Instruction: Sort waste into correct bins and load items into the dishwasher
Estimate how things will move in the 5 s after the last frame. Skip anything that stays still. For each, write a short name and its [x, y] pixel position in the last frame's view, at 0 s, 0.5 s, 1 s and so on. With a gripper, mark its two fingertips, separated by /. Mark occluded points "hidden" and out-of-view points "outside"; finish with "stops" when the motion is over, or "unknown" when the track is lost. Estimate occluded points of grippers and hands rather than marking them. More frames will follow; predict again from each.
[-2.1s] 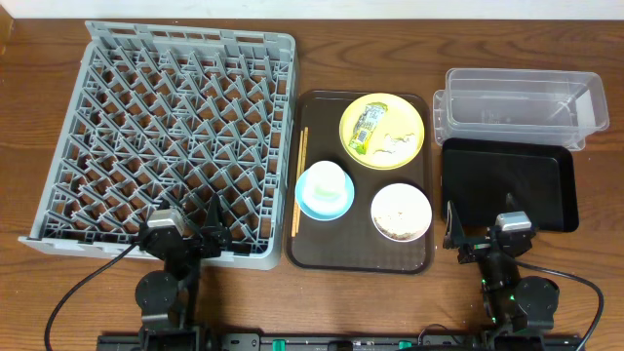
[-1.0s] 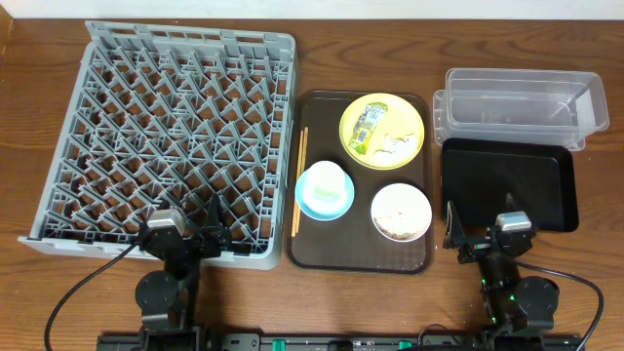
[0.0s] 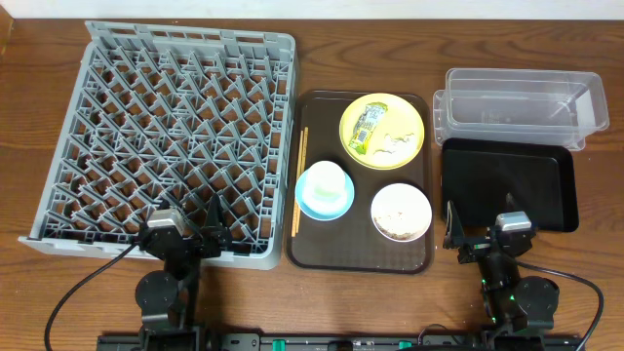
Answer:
crumpled white napkin: [395, 146] [395, 146] [395, 146] [395, 146] [395, 146] [395, 146] [395, 146] [395, 146] hidden [411, 105] [454, 110]
left gripper: [162, 198]/[215, 196] [162, 198]/[215, 196] [159, 201]/[217, 199] [149, 202]/[217, 200] [142, 200]/[214, 198] [144, 201]/[214, 199] stops
right gripper: [450, 201]/[510, 194] [450, 201]/[510, 194] [450, 200]/[509, 194] [454, 194]/[513, 188] [446, 175]/[498, 176] [421, 150]/[454, 164] [396, 126]/[411, 153] [384, 119]/[389, 148] [389, 132]/[390, 153] [400, 119]/[400, 132] [450, 94]/[446, 110]

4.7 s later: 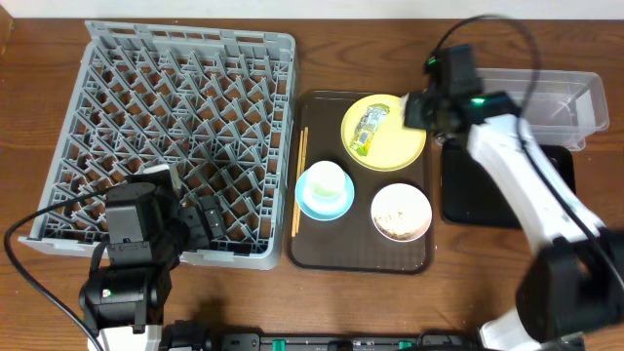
crumpled white napkin: [411, 105] [476, 113] [500, 120] [501, 119] [501, 119] hidden hidden [501, 119] hidden hidden hidden
yellow-green snack wrapper: [370, 129] [370, 129] [370, 129] [370, 129] [370, 131] [426, 82] [472, 44] [511, 112] stops
right gripper: [408, 105]/[408, 117] [472, 88]/[465, 107] [483, 63]/[471, 90] [370, 93]/[367, 123] [357, 123]/[353, 142] [411, 95]/[406, 111] [468, 74]/[461, 88] [496, 71]/[481, 93] [462, 105]/[453, 135] [425, 149]/[425, 179] [402, 179]/[406, 203]

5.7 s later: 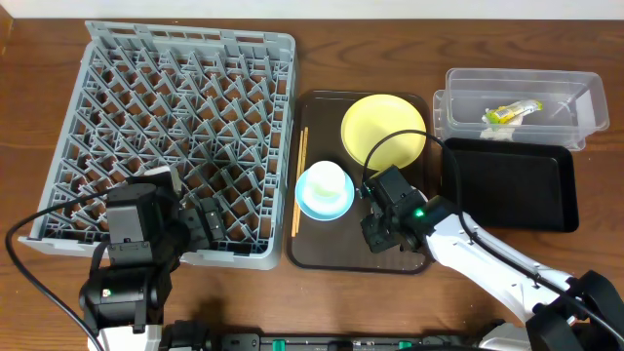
pale pink bowl: [401, 212] [410, 200] [420, 189] [439, 175] [480, 170] [487, 169] [483, 170] [496, 171] [504, 179] [504, 170] [527, 173]
rice and food scraps: hidden hidden hidden [443, 182] [485, 179] [495, 178] [492, 190] [497, 199] [510, 200] stops
right gripper: [371, 220]/[378, 238] [384, 202]/[389, 217] [398, 183]/[399, 197] [420, 160]/[421, 172] [465, 154]/[472, 162] [481, 151]/[487, 158] [482, 150]/[489, 156] [502, 151]/[508, 157] [514, 158]/[520, 164] [520, 150]/[525, 157] [546, 155]/[549, 162]

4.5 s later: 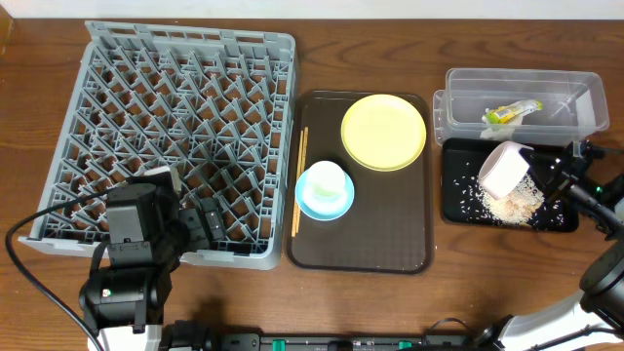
pale pink bowl: [504, 170] [527, 173] [489, 166] [430, 131] [405, 120] [389, 115] [385, 117] [388, 122] stops
white cup: [325, 183] [325, 183] [325, 183] [325, 183] [325, 183] [325, 183] [325, 185] [326, 185] [327, 174] [328, 163] [321, 162]
left gripper: [146, 204]/[215, 203] [146, 204]/[215, 203] [146, 204]/[215, 203] [146, 204]/[215, 203] [146, 204]/[215, 203] [146, 204]/[215, 203] [146, 204]/[215, 203] [157, 200]/[218, 201] [208, 181]/[237, 190] [260, 162]/[256, 180] [297, 161]/[291, 171]
right gripper: [520, 150]/[525, 157] [546, 155]/[549, 162] [506, 147]/[511, 154] [426, 129]/[432, 135] [394, 126]/[400, 136] [374, 128]/[380, 140] [354, 149]/[361, 164] [339, 173]/[347, 190] [341, 163]/[349, 176] [344, 153]/[351, 162] [332, 149]/[338, 155]

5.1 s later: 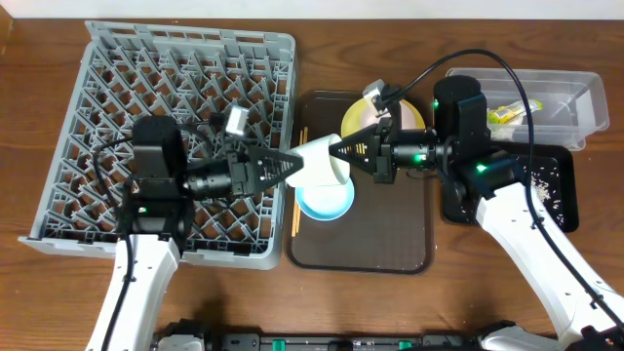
white cup: [319, 162] [321, 165] [323, 165] [323, 170] [262, 167] [210, 170] [195, 195] stops
light blue bowl: [325, 192] [325, 192] [325, 192] [325, 192] [325, 192] [325, 192] [325, 192] [325, 192] [325, 192] [332, 189] [334, 179]
left gripper: [303, 162]/[298, 170] [324, 171]/[318, 175] [328, 172]/[321, 175] [331, 177]/[324, 180] [268, 171]/[267, 184] [216, 168]/[219, 190] [202, 176]/[205, 206] [195, 170]/[210, 203] [270, 171]/[272, 207] [343, 195]/[334, 223] [359, 198]/[349, 218]
right gripper: [329, 148]/[334, 154] [334, 148]/[338, 156] [338, 147]/[341, 156] [343, 148]/[344, 162] [372, 161]/[376, 171] [395, 171]/[402, 179] [395, 174]/[403, 183] [397, 176]/[404, 186] [412, 173]/[419, 193] [427, 169]/[432, 197] [432, 168]/[436, 197]

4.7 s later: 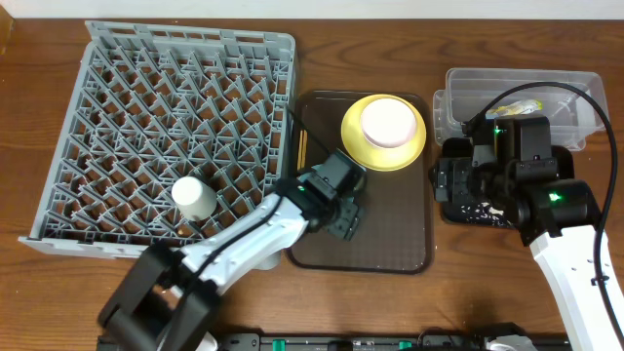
light blue bowl: [336, 187] [332, 174] [312, 151] [245, 114] [221, 119] [214, 126] [208, 131] [201, 136] [196, 137] stops
wooden chopstick: [302, 180] [311, 183] [327, 185] [348, 185] stops
left gripper: [362, 207]/[351, 231] [357, 192]/[348, 210] [332, 164]/[327, 177] [256, 112]/[251, 121] [222, 109]/[218, 118] [207, 112]/[204, 127] [196, 113]/[191, 135] [212, 119]/[208, 147] [311, 124]/[309, 159] [379, 122]/[369, 154] [429, 152]/[410, 176]
right gripper: [432, 168]/[436, 197] [432, 168]/[436, 197] [432, 168]/[436, 197] [432, 168]/[436, 197] [432, 168]/[436, 197] [433, 167]/[437, 197] [435, 166]/[438, 197] [438, 165]/[439, 197] [454, 162]/[451, 195] [491, 162]/[478, 195] [511, 167]/[494, 199]

